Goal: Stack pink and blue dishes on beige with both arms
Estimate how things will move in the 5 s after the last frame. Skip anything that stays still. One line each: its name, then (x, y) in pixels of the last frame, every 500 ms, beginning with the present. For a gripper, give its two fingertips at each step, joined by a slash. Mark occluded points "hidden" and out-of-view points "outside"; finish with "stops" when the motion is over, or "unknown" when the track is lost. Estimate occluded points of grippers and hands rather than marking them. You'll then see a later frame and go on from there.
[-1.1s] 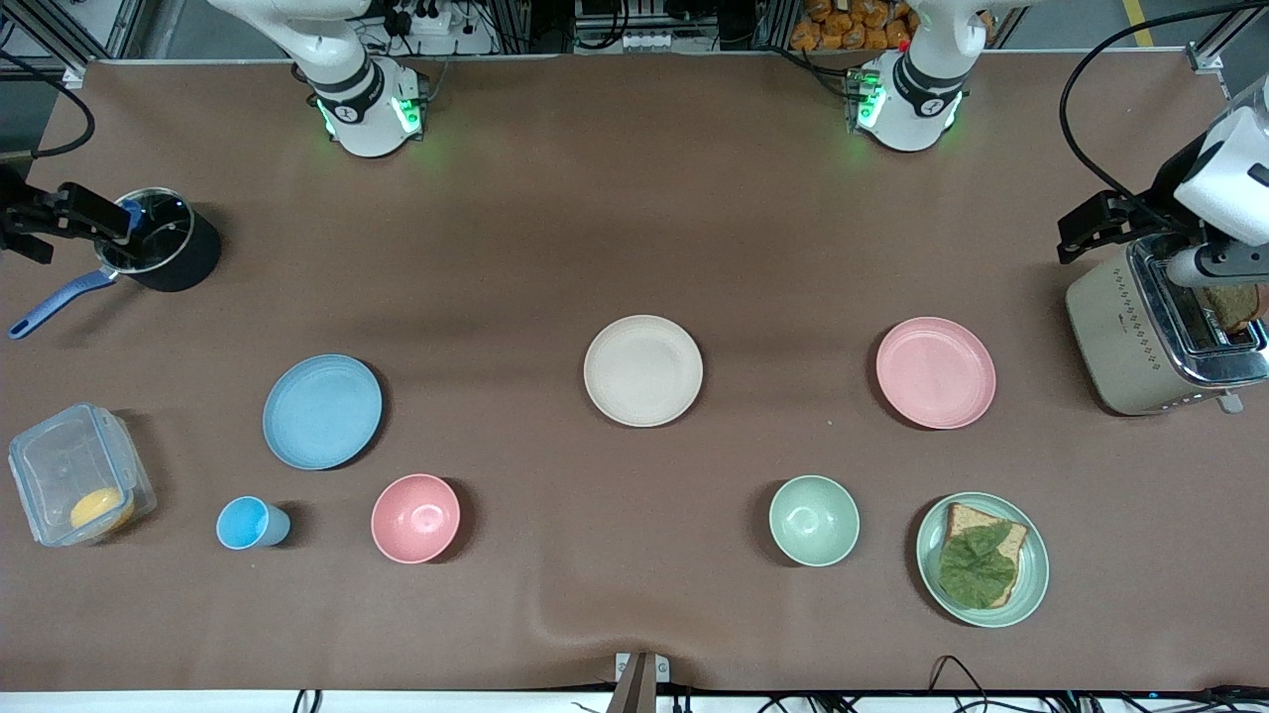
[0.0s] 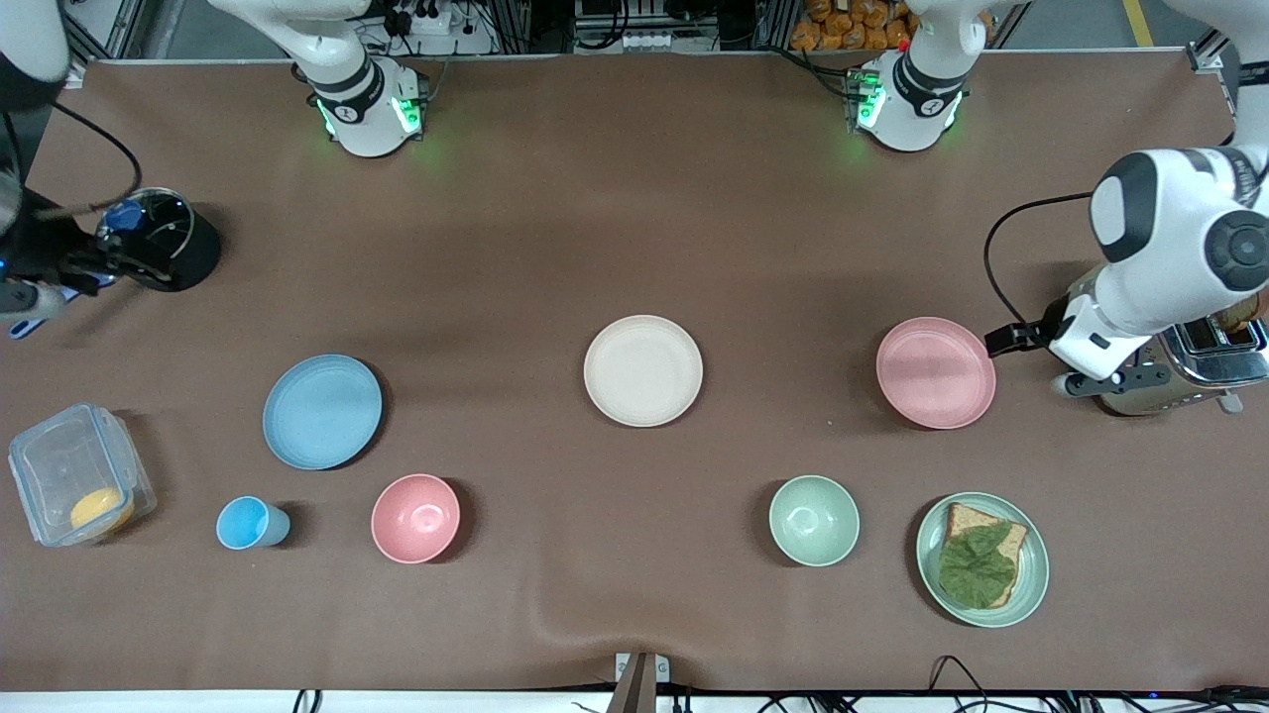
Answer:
pink plate: (936, 372) (936, 372) (936, 372) (936, 372) (948, 385) (858, 381) (756, 375) (675, 372) (655, 379) (647, 372) (647, 373)
blue plate: (323, 412) (323, 412) (323, 412) (323, 412) (323, 412) (320, 407) (315, 402) (357, 386) (391, 387) (408, 388) (443, 387)
robot's left gripper: (993, 353)/(1051, 345) (986, 364)/(1037, 354) (979, 372)/(1021, 363) (982, 370)/(1005, 365) (1002, 376)/(1005, 375) (957, 387)/(959, 387) (812, 357)/(815, 356) (724, 352)/(727, 351) (703, 358)/(705, 357) (696, 354)/(699, 353) (693, 349)/(695, 348)
robot's right gripper: (103, 290)/(176, 285) (185, 363)/(245, 361) (218, 397)/(271, 397) (243, 398)/(292, 399) (262, 399)/(291, 400) (272, 405)/(277, 405) (252, 396)/(254, 396) (297, 384)/(300, 383) (323, 385)/(325, 385) (326, 386)/(329, 386) (403, 373)/(405, 373)

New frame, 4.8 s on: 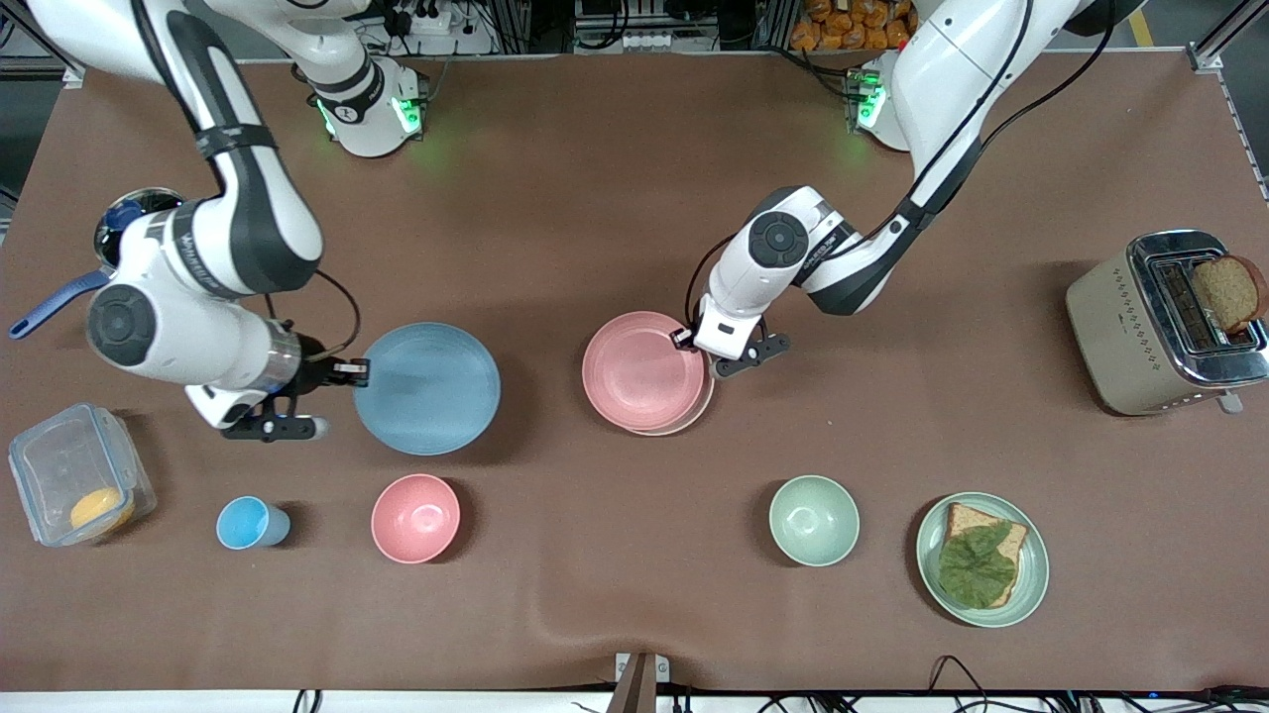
blue plate: (426, 388) (464, 385) (479, 384) (540, 383) (593, 384) (632, 387) (646, 387) stops
robot's left gripper: (691, 349)/(694, 348) (701, 354)/(703, 353) (696, 364)/(715, 354) (771, 371)/(825, 345) (965, 337)/(1042, 316) (1073, 306)/(1161, 292) (1089, 297)/(1177, 284) (1079, 295)/(1166, 282) (1073, 295)/(1159, 284) (1074, 295)/(1159, 283) (1063, 286)/(1146, 275)
robot's right gripper: (363, 380)/(365, 380) (409, 373)/(411, 373) (419, 370)/(422, 370) (458, 369)/(460, 369) (553, 373)/(555, 373) (583, 372)/(585, 373) (592, 367)/(594, 368) (570, 361)/(601, 369) (417, 368)/(467, 375) (283, 359)/(334, 355) (180, 319)/(246, 305)

